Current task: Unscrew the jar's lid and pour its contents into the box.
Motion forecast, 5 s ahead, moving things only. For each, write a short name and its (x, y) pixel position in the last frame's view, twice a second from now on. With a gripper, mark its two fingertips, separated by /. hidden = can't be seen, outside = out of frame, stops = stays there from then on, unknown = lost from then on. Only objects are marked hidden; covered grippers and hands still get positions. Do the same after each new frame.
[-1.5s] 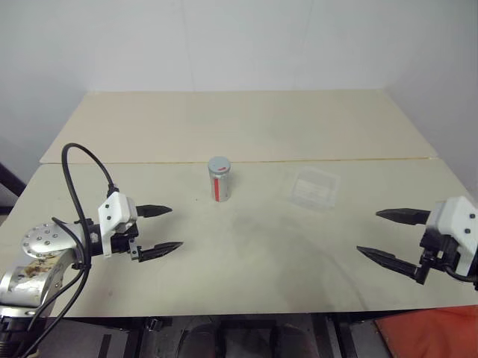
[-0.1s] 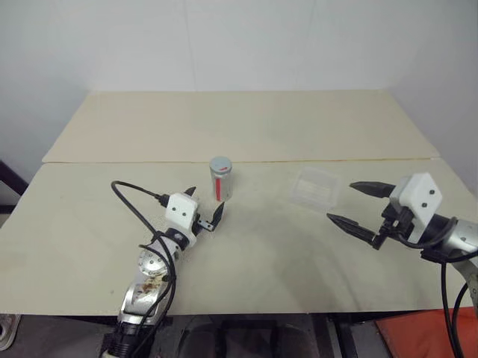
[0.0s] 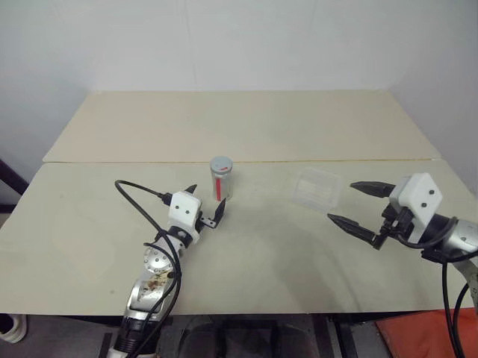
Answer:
silver jar with red stripe: (221, 181) (222, 181) (223, 181) (226, 180) (233, 182) (246, 190) (247, 191) (249, 193) (255, 199) (256, 201) (253, 203)
grey lid with red mark: (220, 165) (221, 164) (222, 164) (226, 164) (234, 166) (248, 177) (249, 178) (251, 181) (257, 189) (257, 191) (255, 193)
left gripper: (197, 184)/(226, 198) (203, 177)/(232, 189) (209, 171)/(237, 180) (218, 173)/(238, 180) (226, 176)/(241, 185) (239, 185)/(251, 200) (240, 186)/(253, 201) (242, 188)/(255, 203) (248, 195)/(262, 211) (248, 198)/(263, 214) (246, 200)/(259, 216)
right gripper: (350, 185)/(327, 214) (356, 185)/(332, 214) (362, 184)/(337, 213) (354, 176)/(327, 204) (324, 164)/(295, 189) (260, 157)/(231, 177) (258, 162)/(232, 180) (253, 169)/(237, 186) (250, 177)/(251, 200) (258, 169)/(263, 199) (285, 145)/(282, 185)

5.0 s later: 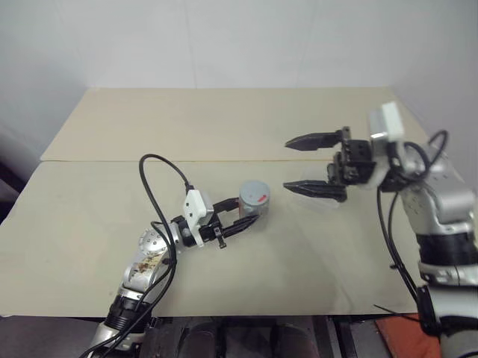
silver jar with red stripe: (253, 203) (252, 197) (252, 192) (251, 187) (253, 191) (255, 195) (255, 195) (259, 201) (259, 201) (253, 198) (249, 197)
grey lid with red mark: (255, 193) (254, 187) (254, 180) (253, 175) (256, 181) (259, 186) (258, 185) (262, 192) (263, 192) (257, 187) (253, 186)
left gripper: (246, 200)/(259, 216) (245, 194)/(258, 210) (244, 188)/(256, 204) (243, 183)/(255, 200) (246, 188)/(258, 203) (249, 192)/(261, 207) (247, 193)/(262, 207) (252, 199)/(266, 215) (252, 197)/(266, 211) (246, 194)/(258, 209) (242, 194)/(254, 209)
right gripper: (285, 145)/(282, 185) (278, 151)/(266, 183) (272, 157)/(249, 180) (267, 160)/(235, 177) (264, 166)/(239, 185) (261, 172)/(243, 192) (248, 172)/(249, 198) (245, 174)/(249, 209) (270, 143)/(255, 177) (261, 155)/(231, 177) (263, 163)/(233, 184)

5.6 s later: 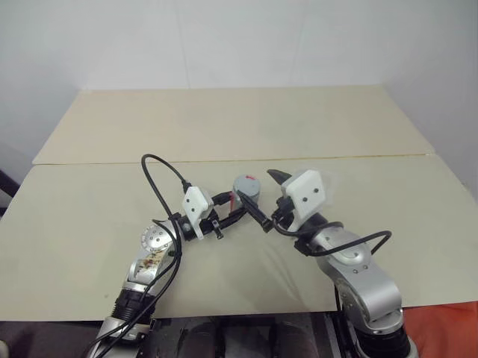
grey lid with red mark: (247, 186) (243, 185) (249, 185) (251, 185) (250, 182) (244, 177) (241, 177) (243, 177) (247, 177) stops
left gripper: (237, 193)/(249, 208) (234, 193)/(247, 205) (239, 192)/(252, 207) (240, 192)/(253, 207) (239, 190)/(252, 204) (234, 186)/(247, 199) (232, 185)/(246, 198) (233, 186)/(246, 199) stops
right gripper: (267, 171)/(237, 190) (276, 173)/(246, 192) (258, 156)/(229, 175) (254, 157)/(226, 176) (258, 163)/(230, 183) (269, 168)/(242, 189) (280, 169)/(253, 190) (269, 170)/(242, 195) (257, 161)/(227, 181) (257, 164)/(229, 182) (255, 166)/(233, 180)

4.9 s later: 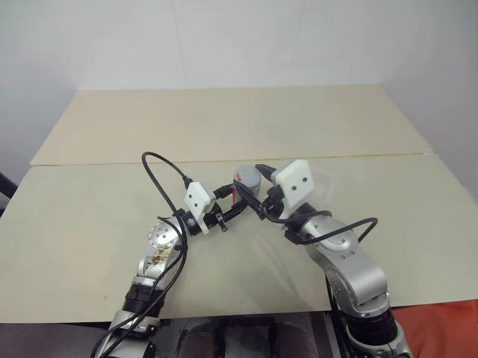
silver jar with red stripe: (246, 189) (248, 192) (250, 195) (251, 196) (250, 195) (251, 197) (253, 204) (255, 218) (250, 195) (250, 190) (286, 157)
grey lid with red mark: (247, 177) (250, 181) (253, 185) (253, 186) (252, 185) (253, 186) (257, 189) (264, 178) (347, 255) (348, 265) (354, 273)
left gripper: (238, 186)/(249, 201) (240, 189)/(252, 204) (243, 193)/(256, 207) (243, 194)/(256, 208) (243, 193)/(255, 208) (243, 193)/(255, 209) (246, 200)/(258, 216) (247, 213)/(260, 230) (242, 192)/(255, 207) (243, 184)/(255, 198) (277, 151)/(287, 164)
right gripper: (255, 166)/(233, 180) (254, 165)/(234, 180) (253, 164)/(236, 180) (258, 165)/(235, 186) (260, 172)/(235, 193) (259, 175)/(236, 194) (261, 177)/(242, 199) (266, 166)/(249, 189) (353, 247)/(332, 261) (358, 250)/(333, 265) (358, 219)/(330, 236)

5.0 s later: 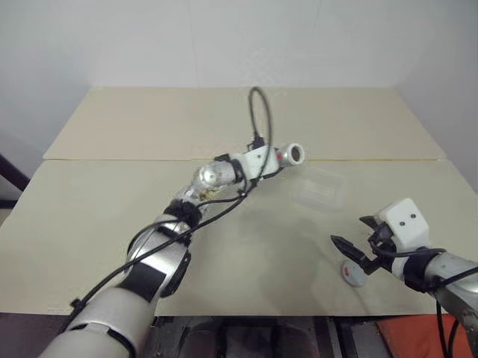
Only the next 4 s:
silver jar with red stripe: (286, 157) (327, 151) (305, 147) (277, 136) (230, 164) (224, 169) stops
left gripper: (277, 151)/(287, 164) (332, 148)/(338, 154) (305, 144)/(314, 150) (271, 133)/(284, 141) (222, 159)/(237, 166) (211, 169)/(234, 179) (202, 179)/(225, 195) (192, 189)/(212, 219) (199, 192)/(218, 223)
right gripper: (358, 219)/(330, 236) (361, 212)/(327, 227) (362, 210)/(328, 225) (361, 207)/(327, 222) (350, 210)/(318, 226) (350, 212)/(319, 229) (351, 214)/(322, 233) (366, 214)/(344, 241) (371, 222)/(351, 251)

